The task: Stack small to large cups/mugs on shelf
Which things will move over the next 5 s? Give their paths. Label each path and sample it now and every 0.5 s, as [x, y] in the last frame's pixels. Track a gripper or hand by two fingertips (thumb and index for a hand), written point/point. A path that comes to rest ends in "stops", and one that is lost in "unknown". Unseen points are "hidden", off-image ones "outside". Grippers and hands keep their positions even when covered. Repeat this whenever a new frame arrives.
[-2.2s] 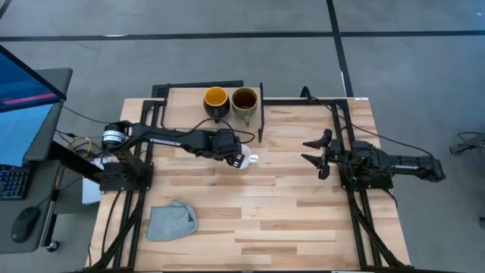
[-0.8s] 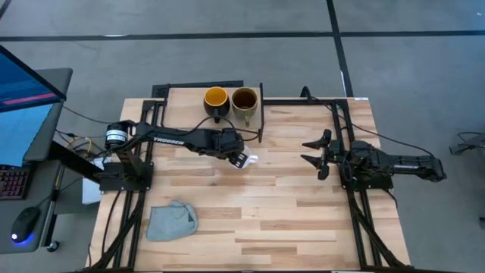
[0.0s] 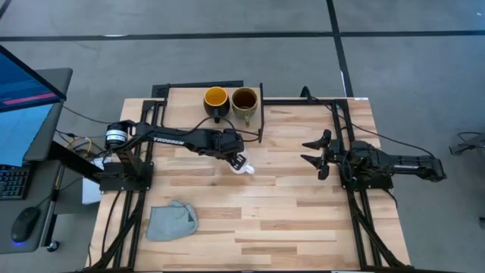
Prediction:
white mug: [240, 162] [234, 162] [214, 152] [192, 125] [181, 115] [184, 108] [188, 105] stops
robot's left gripper: [234, 152]/[234, 152] [229, 152]/[229, 152] [209, 139]/[209, 139] [185, 113]/[185, 113] [177, 103]/[178, 103] [181, 94]/[181, 94] [187, 92]/[187, 92] [190, 90]/[190, 90] stops

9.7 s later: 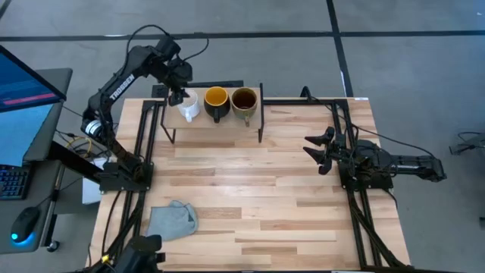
robot's left gripper: [189, 88]/[189, 97] [197, 82]/[195, 90] [190, 113]/[182, 124] [190, 152]/[181, 161] [199, 166]/[193, 177] [199, 151]/[196, 162] [196, 138]/[197, 148] [190, 136]/[192, 144] [190, 139]/[192, 147] stops

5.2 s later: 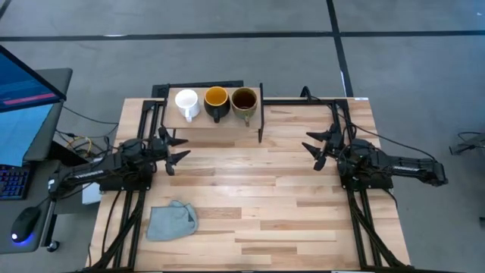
human hand: outside outside outside outside outside outside outside outside outside [4, 237]/[16, 232] [8, 230]/[17, 222]

